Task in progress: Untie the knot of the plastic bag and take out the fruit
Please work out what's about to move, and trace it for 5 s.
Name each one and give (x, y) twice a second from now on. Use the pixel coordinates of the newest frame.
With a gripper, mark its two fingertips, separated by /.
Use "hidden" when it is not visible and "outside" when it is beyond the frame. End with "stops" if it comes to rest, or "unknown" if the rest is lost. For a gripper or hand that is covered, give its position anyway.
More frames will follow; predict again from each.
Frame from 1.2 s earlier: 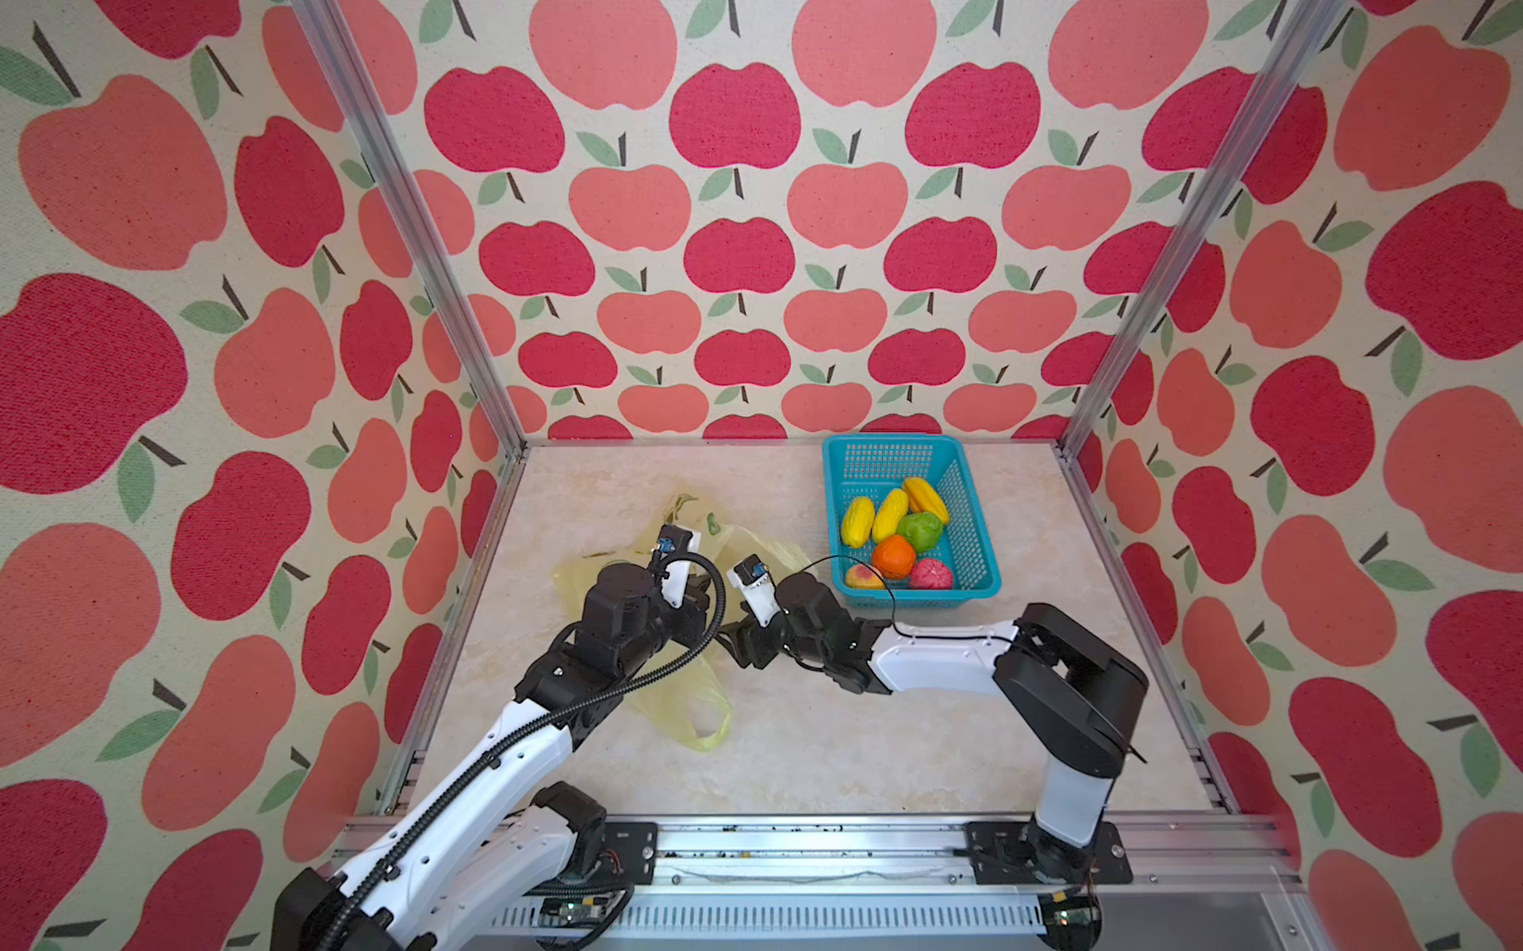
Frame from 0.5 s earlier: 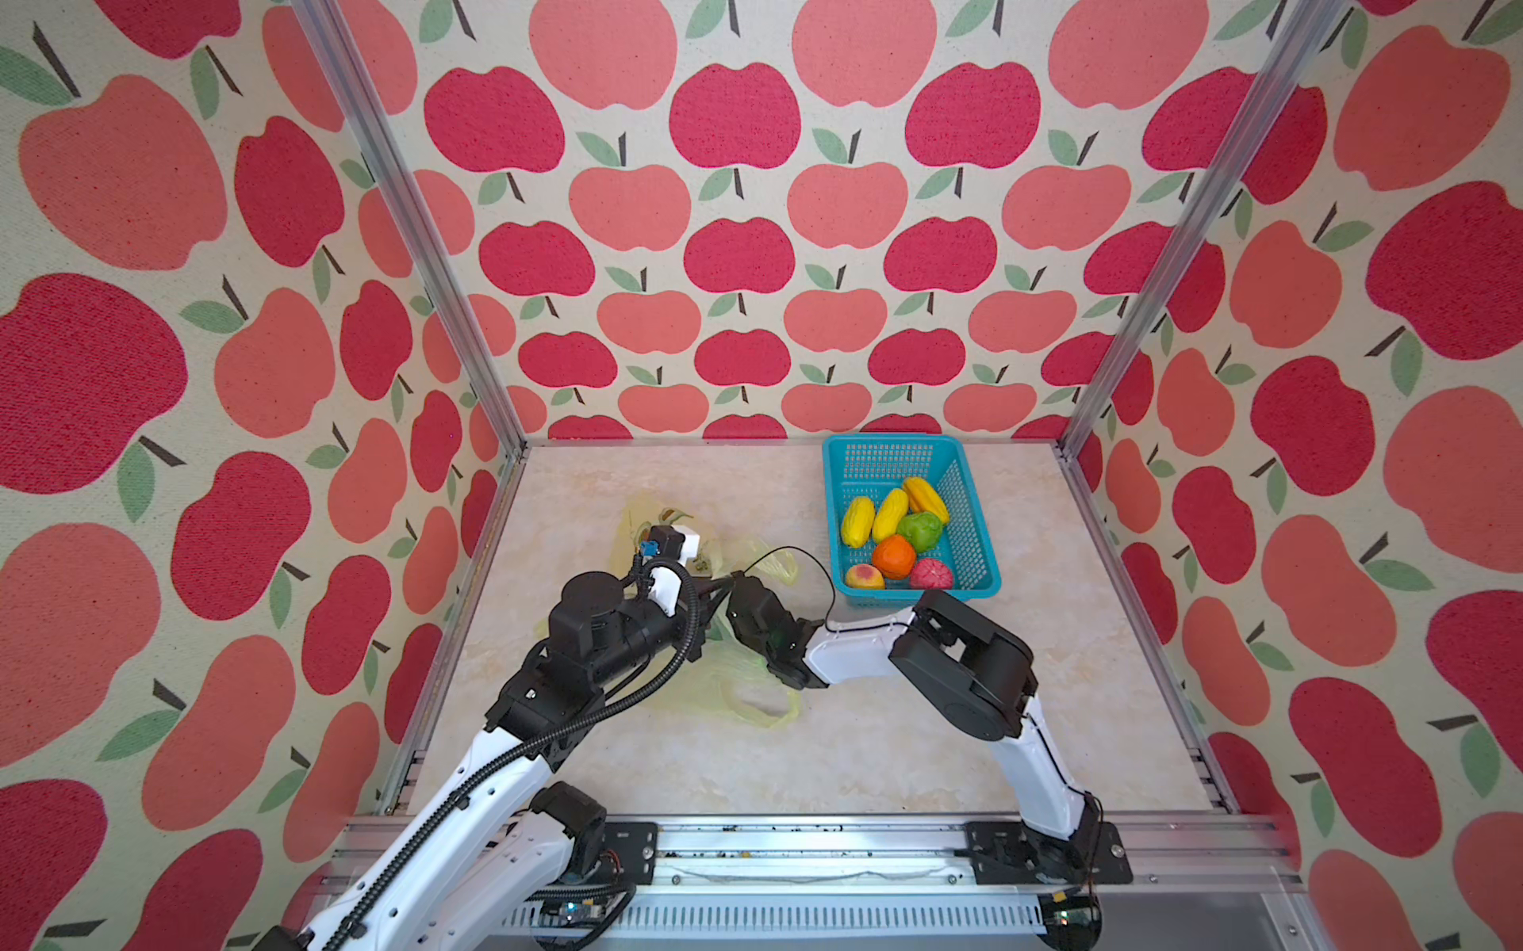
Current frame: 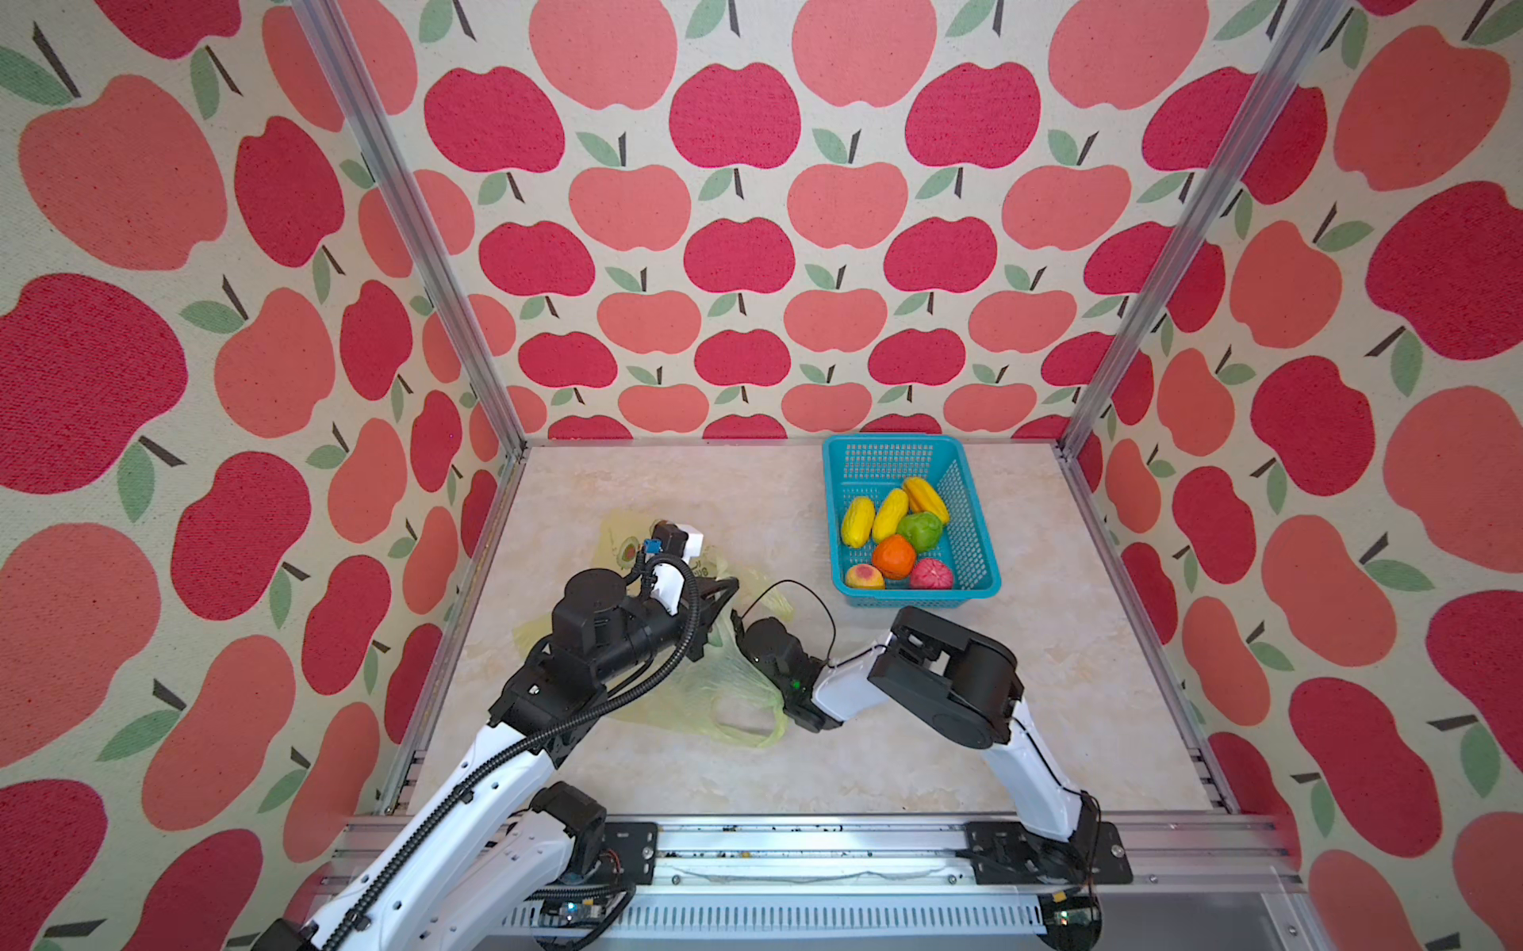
yellow plastic bag: (662, 630) (662, 625) (682, 624) (695, 620) (697, 613) (677, 579) (656, 544) (652, 537) (654, 537) (689, 534) (705, 547)
round yellow fruit: hidden hidden hidden hidden (764, 616) hidden hidden hidden hidden (947, 552) (949, 552)
robot's left gripper: (736, 582)/(736, 583) (756, 586)/(757, 587) (743, 575)/(743, 576) (705, 572)/(706, 573) (699, 570)/(700, 570) (707, 558)/(707, 558) (721, 502)/(721, 503) (726, 508)/(726, 508) (719, 505)/(739, 508) (719, 487)/(756, 500) (678, 477)/(729, 492)
robot's right gripper: (655, 656)/(688, 612) (639, 623)/(679, 585) (672, 604)/(695, 588) (707, 619)/(731, 602) (742, 620)/(765, 598) (893, 546)/(925, 540) (937, 553)/(967, 557) (935, 537)/(964, 540) (928, 537)/(976, 542) (943, 524)/(1001, 534) (1006, 516)/(1070, 537)

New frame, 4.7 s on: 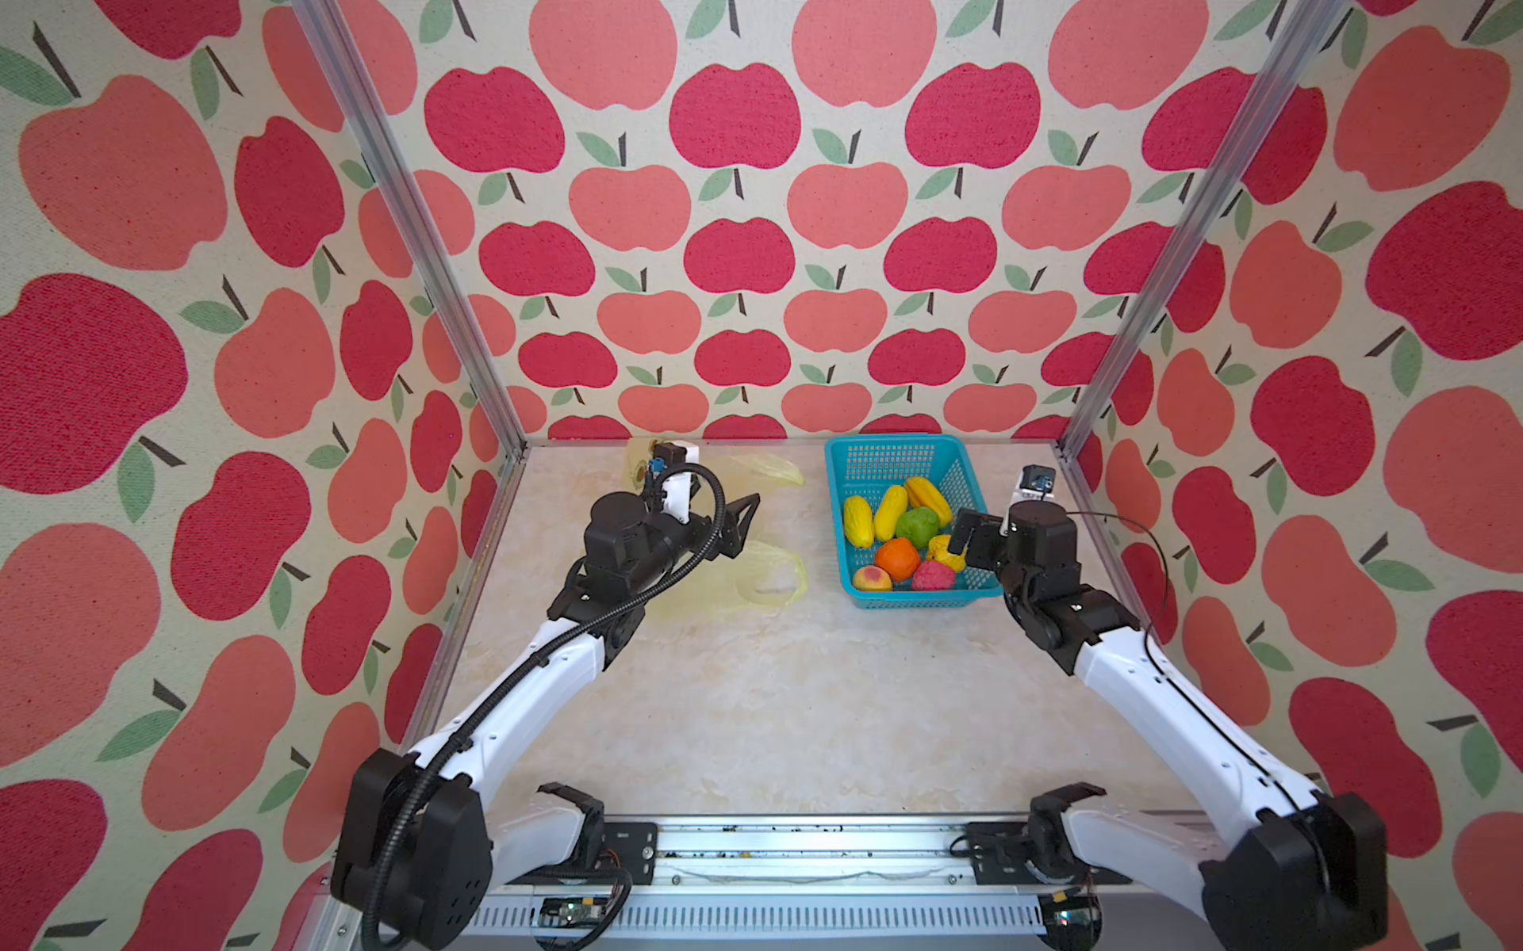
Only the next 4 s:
yellow plastic bag: (707, 533) (704, 556) (679, 604) (660, 628) (673, 620) (711, 611) (733, 594) stops
robot's left gripper: (704, 477)/(756, 497) (636, 492)/(689, 501) (706, 508)/(743, 521) (697, 461)/(747, 467) (516, 607)/(560, 568) (653, 559)/(696, 537) (611, 512)/(658, 493) (532, 574)/(589, 557) (554, 578)/(608, 567)
robot's right gripper: (963, 512)/(1026, 525) (1042, 516)/(1107, 543) (1083, 552)/(1145, 586) (1082, 562)/(1143, 594) (1062, 560)/(1123, 585) (1061, 559)/(1123, 583) (1023, 568)/(1083, 581) (987, 562)/(1043, 567) (979, 565)/(1036, 567)

